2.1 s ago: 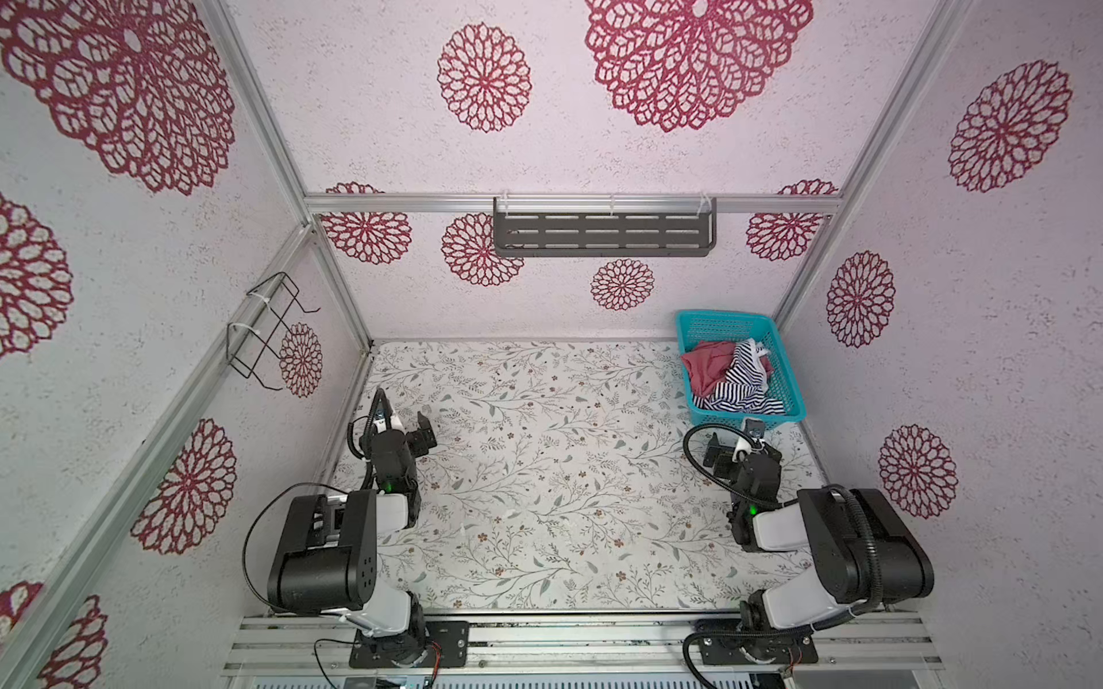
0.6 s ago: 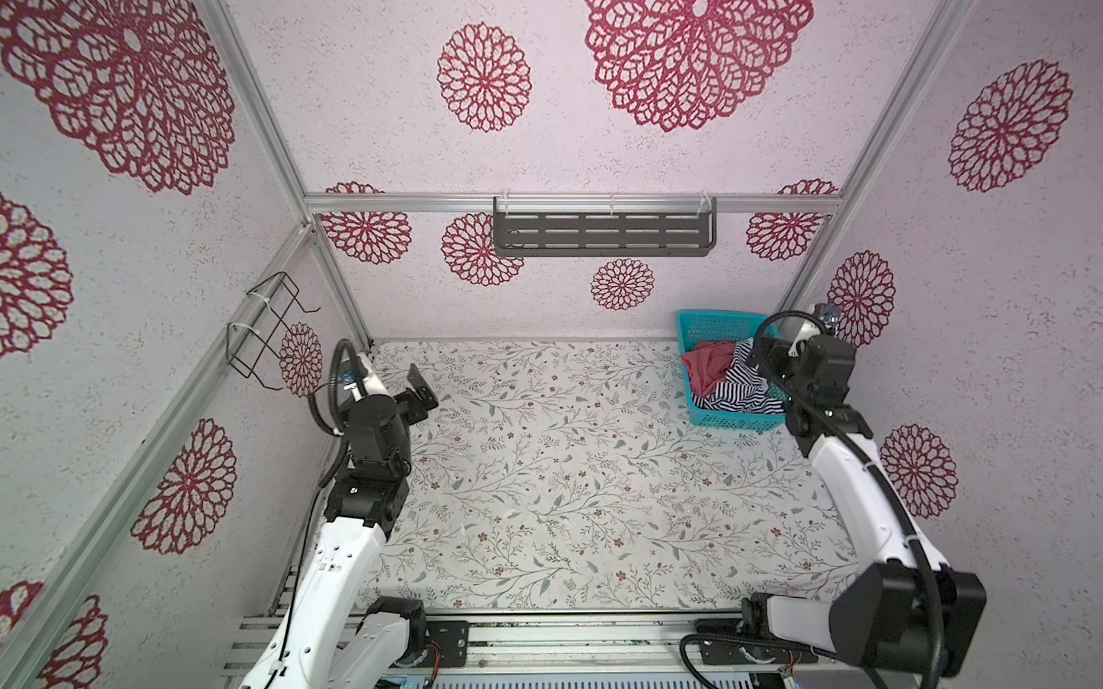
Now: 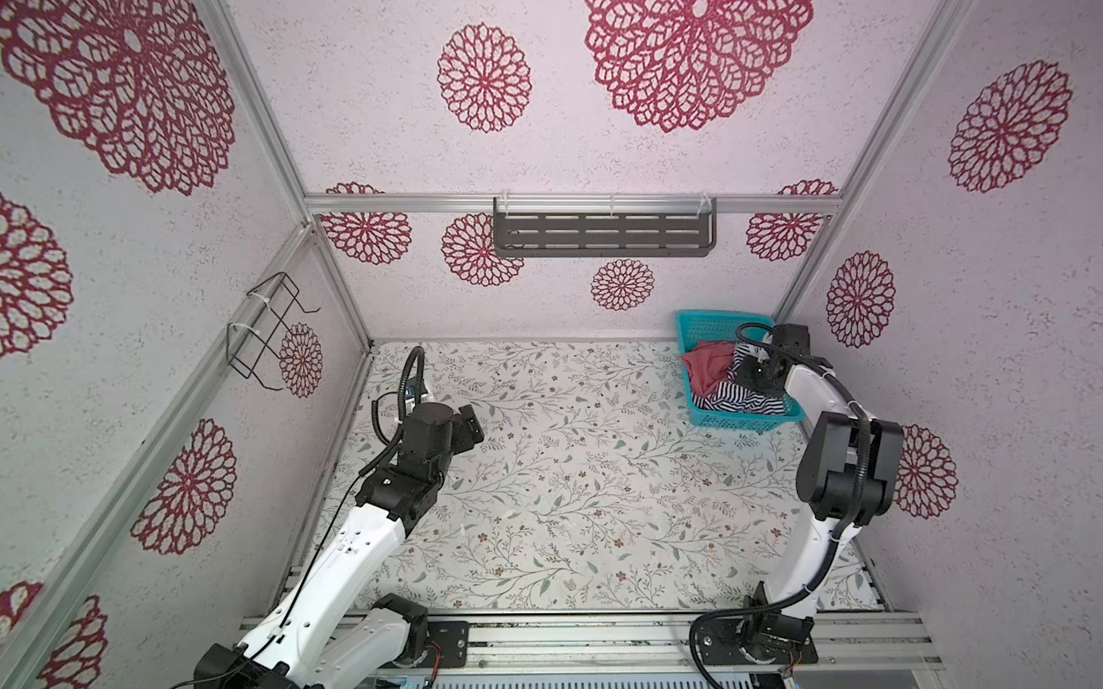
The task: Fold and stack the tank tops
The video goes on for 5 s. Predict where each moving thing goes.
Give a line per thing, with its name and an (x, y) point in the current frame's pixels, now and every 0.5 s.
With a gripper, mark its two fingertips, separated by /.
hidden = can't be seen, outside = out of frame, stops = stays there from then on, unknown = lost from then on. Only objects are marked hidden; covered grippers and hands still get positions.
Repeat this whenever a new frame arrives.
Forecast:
navy and white striped tank top: (739, 386) (672, 404) (604, 423) (536, 441) (532, 439) (534, 434) (536, 422) (529, 419) (538, 450) (539, 445) (540, 440)
robot's left gripper: (431, 423)/(471, 408) (432, 381)/(473, 369) (446, 394)/(482, 385) (449, 439)/(475, 430) (480, 495)/(500, 480) (503, 475)/(504, 473) (479, 356)/(479, 356) (454, 320)/(455, 319) (443, 420)/(480, 412) (473, 518)/(492, 505) (497, 500)/(502, 497)
robot's right gripper: (746, 377)/(747, 378) (720, 303)/(722, 303) (594, 297)/(595, 297) (623, 395)/(644, 392) (551, 484)/(569, 477) (551, 485)/(552, 485) (610, 409)/(611, 408) (630, 410)/(631, 409) (620, 446)/(621, 446) stops

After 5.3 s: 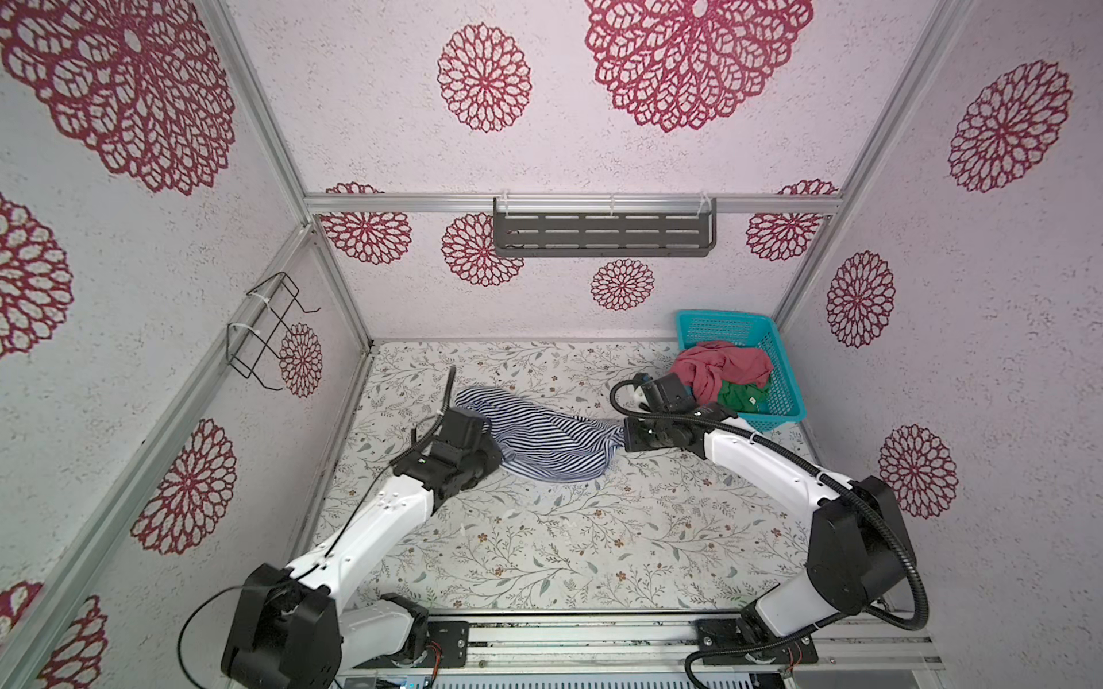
navy and white striped tank top: (541, 438) (514, 372) (539, 389) (539, 376) (539, 363) (545, 426) (553, 458) (555, 462) stops
robot's left gripper: (494, 456)/(495, 455) (426, 305)/(427, 304) (426, 311)/(427, 311) (444, 243)/(445, 242) (457, 326)/(458, 326) (482, 508)/(483, 507) (464, 531)/(489, 518) (502, 439)/(508, 437) (511, 491)/(511, 491) (506, 481)/(522, 472) (498, 404)/(508, 401)
robot's right gripper: (627, 436)/(628, 436) (643, 328)/(645, 328) (650, 310)/(651, 310) (626, 252)/(627, 251) (641, 314)/(641, 314) (656, 481)/(658, 481) (673, 482)/(688, 484) (636, 496)/(645, 497) (638, 464)/(644, 465) (620, 406)/(632, 405) (614, 456)/(625, 455)

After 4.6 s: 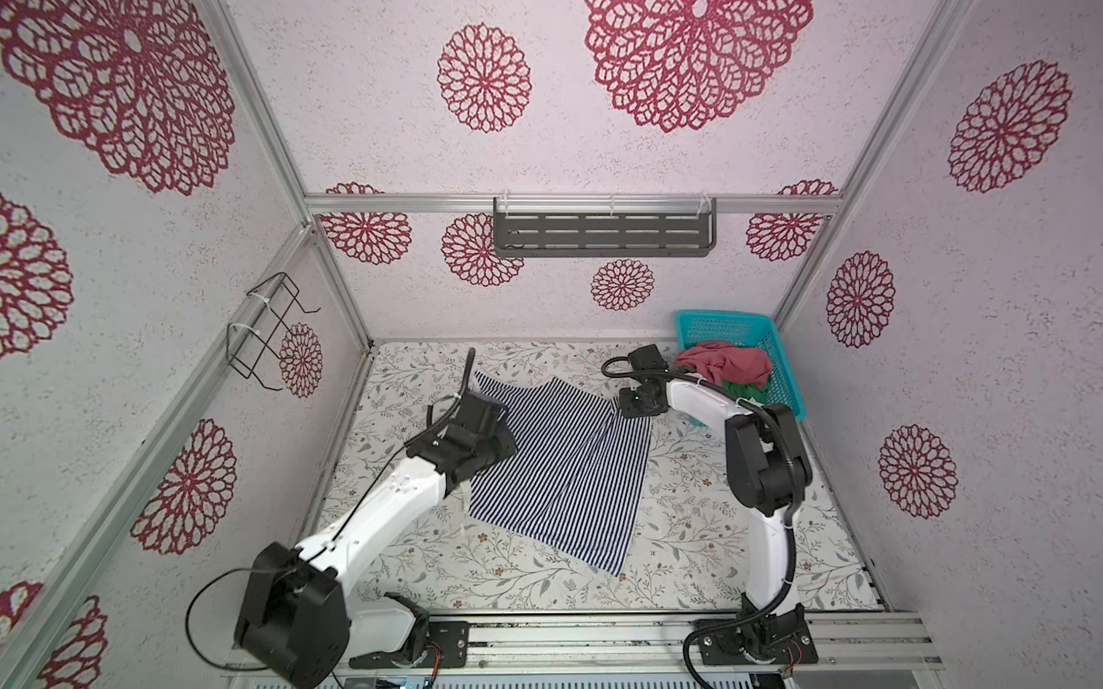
robot's left gripper: (497, 447)/(513, 438) (503, 410)/(513, 407) (479, 427)/(485, 424) (459, 410)/(468, 404) (450, 455)/(476, 439) (478, 538)/(496, 517) (483, 532)/(492, 519) (491, 522)/(492, 521) (492, 531)/(493, 530) (482, 531)/(483, 530) (481, 503)/(482, 503)
robot's right gripper: (624, 408)/(638, 407) (614, 467)/(623, 466) (631, 436)/(640, 437) (626, 403)/(634, 403) (643, 453)/(662, 452) (651, 521)/(673, 522) (643, 528)/(663, 531) (641, 530)/(655, 533) (651, 531)/(653, 531) (660, 531)/(662, 531) (658, 498)/(660, 498)

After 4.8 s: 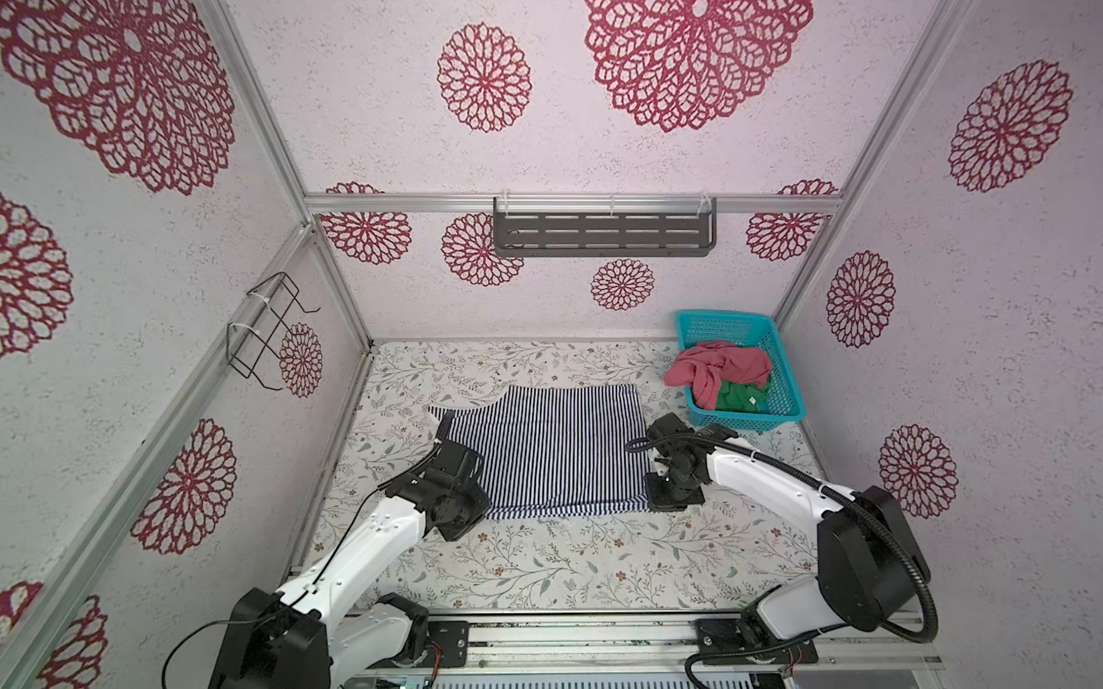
navy and white striped tank top: (550, 455) (551, 449) (551, 443) (551, 441) (554, 442) (560, 461) (561, 474) (560, 475) (555, 478) (549, 482) (545, 484)
robot's left gripper: (480, 515)/(481, 514) (483, 481)/(484, 481) (488, 451)/(489, 450) (463, 446)/(484, 437) (506, 475)/(524, 467) (506, 518)/(523, 508) (493, 467)/(514, 457) (519, 411)/(540, 409) (510, 471)/(528, 465) (479, 483)/(499, 476) (491, 416)/(510, 413)
robot's right gripper: (658, 509)/(659, 509) (655, 475)/(657, 475) (648, 447)/(649, 447) (659, 448)/(673, 448) (637, 476)/(646, 476) (652, 501)/(664, 502) (650, 476)/(670, 476) (639, 421)/(656, 419) (626, 439)/(642, 438) (623, 434)/(639, 434) (623, 405)/(637, 403)

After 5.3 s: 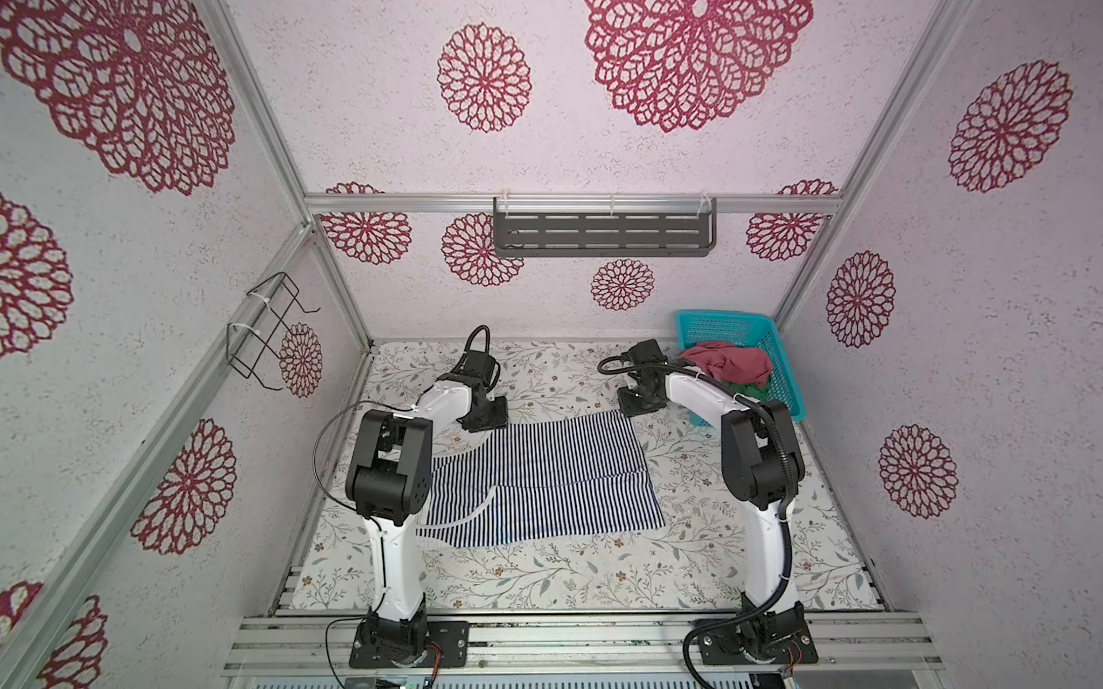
robot's left gripper: (489, 425)/(507, 423) (490, 422)/(506, 421) (495, 420)/(504, 419) (497, 421)/(498, 421) (497, 411)/(497, 411) (496, 429)/(497, 429) (490, 462)/(491, 462) (487, 504)/(488, 503) (487, 479)/(508, 471) (502, 511)/(522, 505) (505, 502)/(528, 496)
robot's right gripper: (623, 409)/(636, 406) (624, 410)/(634, 408) (621, 411)/(628, 409) (624, 408)/(625, 407) (629, 408)/(630, 408) (637, 412)/(638, 412) (636, 446)/(637, 445) (648, 480)/(649, 479) (642, 466)/(656, 463) (625, 484)/(634, 483) (638, 462)/(648, 462)

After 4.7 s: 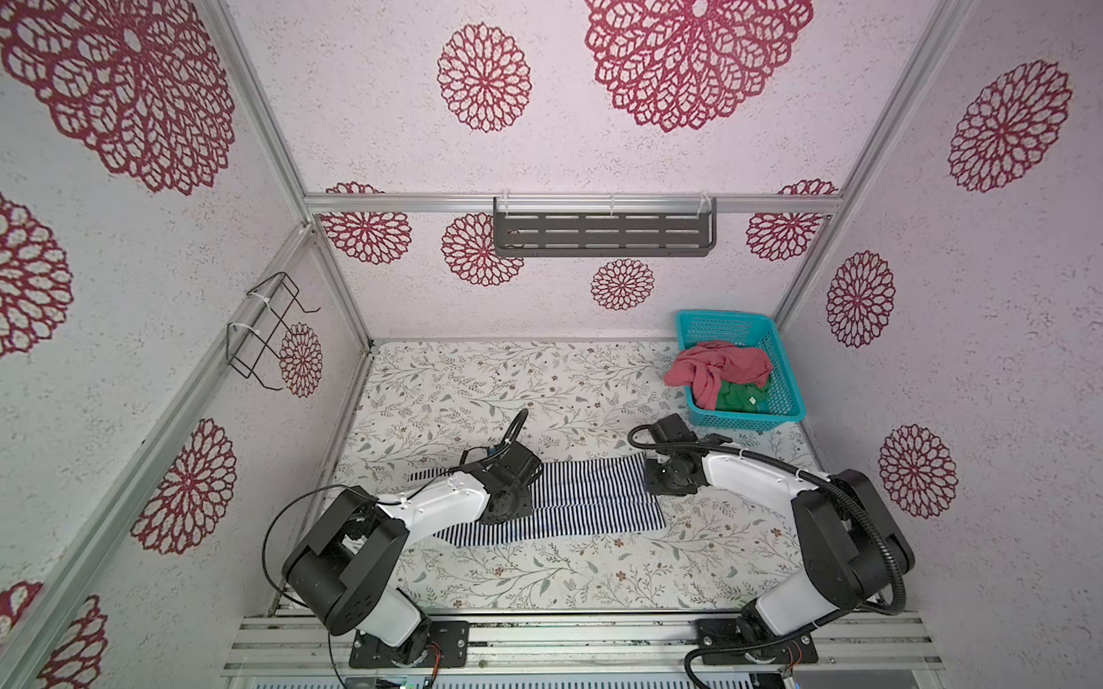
navy and white striped tank top: (545, 501) (545, 503) (546, 503) (551, 493) (560, 483) (570, 477) (573, 472) (567, 468) stops
robot's left gripper: (502, 511)/(523, 505) (497, 511)/(519, 504) (466, 523)/(490, 510) (459, 512)/(478, 500) (516, 414)/(534, 407) (521, 403)/(542, 398) (544, 403)/(561, 398) (563, 400)/(589, 396) (508, 456)/(535, 447) (513, 553)/(534, 538) (517, 560)/(532, 549)
robot's right gripper: (649, 486)/(661, 487) (632, 469)/(641, 469) (620, 456)/(631, 454) (620, 477)/(628, 475) (606, 517)/(639, 514) (615, 482)/(628, 481) (606, 520)/(618, 520) (567, 511)/(591, 512) (609, 543)/(625, 546) (602, 548)/(617, 553) (599, 551)/(613, 556)

